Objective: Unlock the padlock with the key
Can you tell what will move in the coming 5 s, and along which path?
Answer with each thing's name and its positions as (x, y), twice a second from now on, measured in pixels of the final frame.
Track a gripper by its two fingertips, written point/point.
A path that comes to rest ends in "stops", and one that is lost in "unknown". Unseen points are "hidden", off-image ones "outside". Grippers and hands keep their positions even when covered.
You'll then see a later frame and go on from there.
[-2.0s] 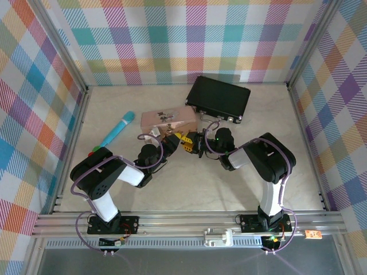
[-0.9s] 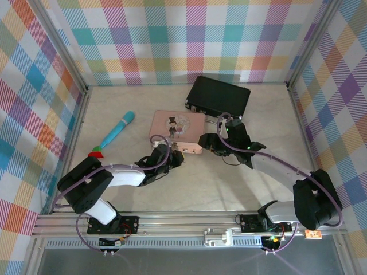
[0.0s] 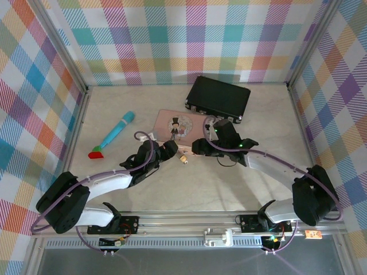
pink tin box: (180, 132) (179, 131) (179, 129) (178, 128) (179, 126) (172, 133) (174, 133) (176, 132) stops
brass padlock: (182, 157) (183, 156) hidden hidden hidden hidden (182, 150) (182, 149) (182, 148) (181, 146) (179, 143)
robot's left gripper: (165, 149)/(174, 144) (165, 157)/(174, 152) (172, 158)/(182, 155) (182, 154)/(188, 153) (184, 152)/(185, 152) (180, 159)/(182, 158) (184, 154)/(185, 153) (186, 152)/(187, 151) (187, 151)/(188, 150) (186, 150)/(187, 149) (185, 146)/(186, 146)
robot's right gripper: (193, 148)/(201, 149) (190, 147)/(199, 147) (192, 147)/(201, 147) (198, 145)/(207, 145) (202, 147)/(211, 147) (200, 159)/(208, 159) (191, 157)/(196, 158) (193, 159)/(196, 160) (189, 154)/(192, 156) (188, 153)/(189, 154) (187, 151)/(187, 151)

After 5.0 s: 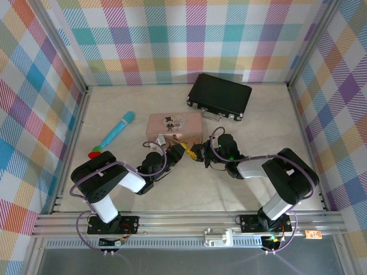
pink tin box: (174, 129) (171, 127) (174, 128) (177, 131) (179, 135) (180, 136) (181, 134) (181, 134) stops
brass padlock: (179, 143) (178, 136) (179, 137) (179, 147) (180, 158) hidden hidden hidden hidden (175, 151) (174, 153)
robot's left gripper: (185, 146)/(186, 145) (182, 138)/(182, 138) (184, 139)/(185, 139) (186, 147)/(187, 146) (177, 159)/(183, 155) (153, 150)/(162, 141) (144, 148)/(153, 139) (147, 150)/(155, 140) (148, 152)/(156, 142) (160, 154)/(166, 148) (172, 151)/(174, 148)
robot's right gripper: (187, 151)/(187, 151) (183, 143)/(183, 143) (186, 144)/(186, 145) (193, 140)/(196, 147) (198, 146)/(205, 150) (179, 158)/(188, 157) (177, 163)/(187, 157) (179, 164)/(187, 158) (183, 162)/(185, 161) (181, 162)/(182, 162) (180, 163)/(180, 163)

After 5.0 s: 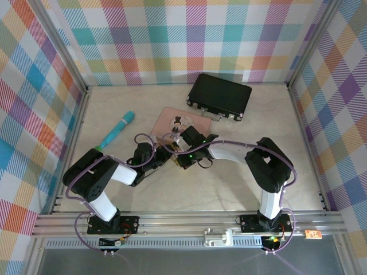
brass padlock: (174, 153) (174, 151) (175, 154) (173, 154) (167, 151) (156, 155) (148, 170) (149, 175) stops
small key: hidden hidden (180, 163) (178, 161) (173, 156) (161, 160) (151, 177) (152, 182) stops
robot's left gripper: (172, 151)/(174, 148) (176, 149)/(176, 149) (172, 149)/(172, 148) (169, 149)/(169, 149) (159, 145)/(159, 144) (150, 139)/(150, 138) (143, 162)/(144, 162) (143, 167)/(148, 164) (125, 150)/(141, 142) (105, 143)/(123, 138) (111, 142)/(129, 138)
robot's right gripper: (180, 163)/(180, 163) (181, 162)/(181, 161) (188, 144)/(198, 143) (196, 137)/(206, 138) (198, 138)/(209, 141) (194, 135)/(211, 138) (208, 135)/(229, 136) (230, 135)/(250, 139) (247, 136)/(266, 139) (245, 132)/(265, 134) (246, 131)/(266, 133)

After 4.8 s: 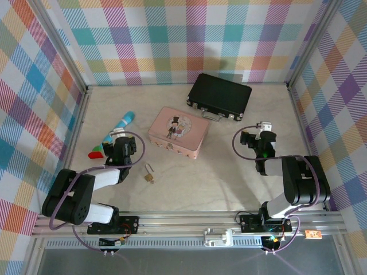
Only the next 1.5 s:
robot's left gripper: (108, 142)/(126, 138) (115, 136)/(133, 134) stops

